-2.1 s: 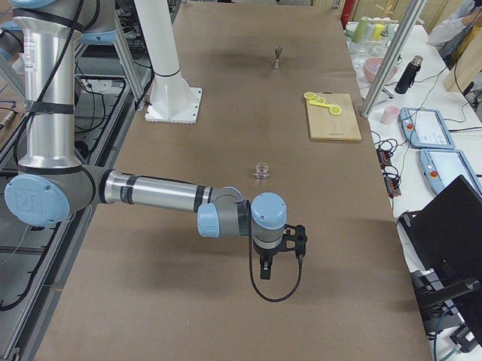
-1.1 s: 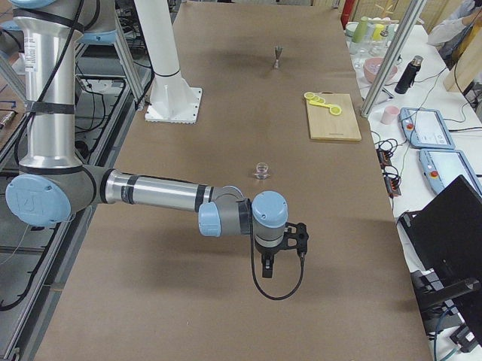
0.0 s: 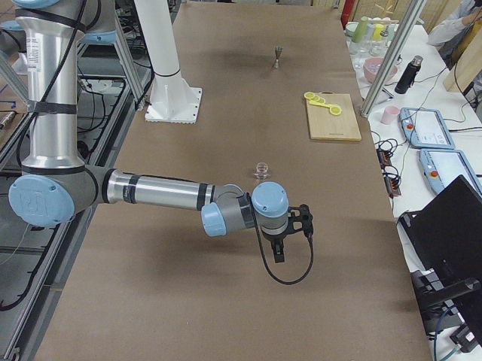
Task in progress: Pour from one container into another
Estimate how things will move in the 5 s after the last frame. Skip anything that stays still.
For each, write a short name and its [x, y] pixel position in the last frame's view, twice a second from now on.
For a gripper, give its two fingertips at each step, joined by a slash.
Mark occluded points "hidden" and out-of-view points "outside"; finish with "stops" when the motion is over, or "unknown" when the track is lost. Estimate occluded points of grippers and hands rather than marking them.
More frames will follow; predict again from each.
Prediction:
robot's left gripper: outside/[275, 3] outside/[274, 2] outside/[272, 1] outside/[273, 0] outside outside [268, 2]/[274, 6] [256, 19]/[264, 24] [251, 40]/[258, 46] [254, 44]/[260, 50] [256, 49]/[261, 56]
robot's right gripper: [275, 229]/[279, 255] [269, 220]/[276, 245] [266, 208]/[276, 230] [271, 193]/[284, 212] [276, 182]/[290, 198] [270, 175]/[288, 187] [254, 172]/[273, 181] [244, 173]/[264, 179] [245, 176]/[264, 183] [249, 171]/[267, 179] [252, 171]/[270, 180]

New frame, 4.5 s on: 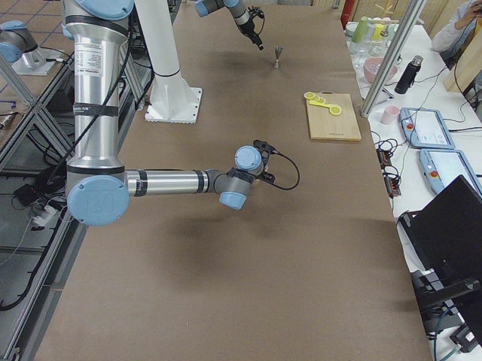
robot's left gripper: [254, 44]/[260, 50] [256, 49]/[261, 55] [258, 51]/[263, 58] [263, 48]/[267, 56] [267, 50]/[271, 58] [267, 52]/[272, 59] [268, 52]/[273, 60] [271, 51]/[276, 59] [273, 53]/[279, 61] stops

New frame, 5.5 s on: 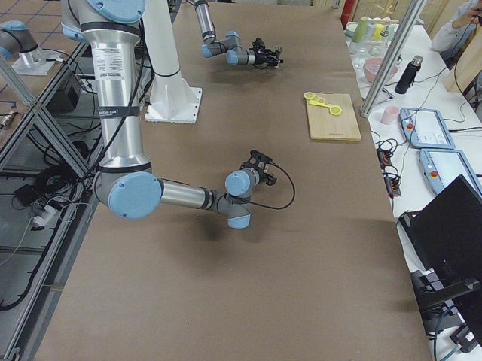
steel jigger: [277, 57] [277, 57] [277, 57] [278, 56] [281, 54] [282, 57] [284, 60] [277, 67] [267, 74] [255, 81] [253, 82]
robot's left gripper: [277, 54]/[281, 61] [278, 55]/[281, 61] [279, 57]/[281, 60] [280, 57]/[281, 59] [285, 50]/[286, 52] [288, 52]/[288, 54] [288, 62]/[288, 64] [279, 70]/[279, 73] [272, 79]/[271, 81] [259, 87]/[257, 89] [256, 88]/[254, 90]

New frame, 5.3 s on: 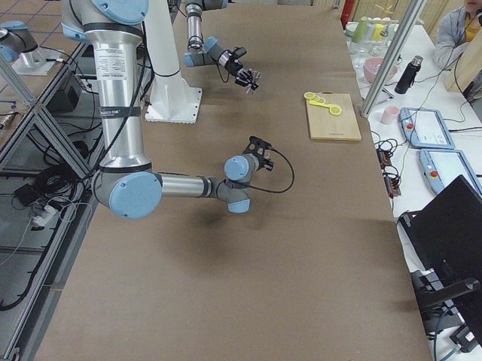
small clear glass cup: [264, 156] [265, 153] [267, 150] [268, 148] [269, 146] [270, 144] [276, 134] [275, 122] [273, 110] [271, 98] [269, 92]
robot's right gripper: [260, 156]/[269, 160] [261, 148]/[270, 153] [262, 148]/[272, 153] [261, 149]/[271, 153] [262, 146]/[272, 151] [263, 144]/[273, 148] [268, 134]/[279, 138] [267, 122]/[278, 125] [264, 108]/[275, 110] [265, 98]/[276, 99] [261, 93]/[272, 94]

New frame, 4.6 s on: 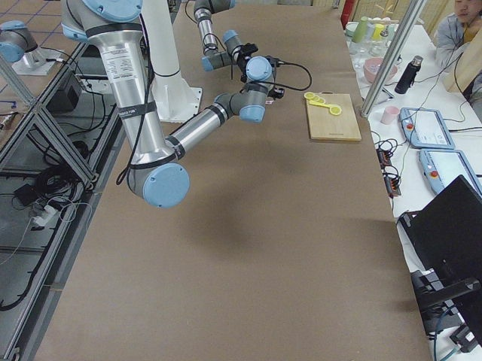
small clear glass cup: [270, 95] [268, 91] [266, 87] [263, 84] stops
robot's right gripper: [264, 97]/[275, 98] [261, 91]/[272, 92] [259, 88]/[270, 88] stops

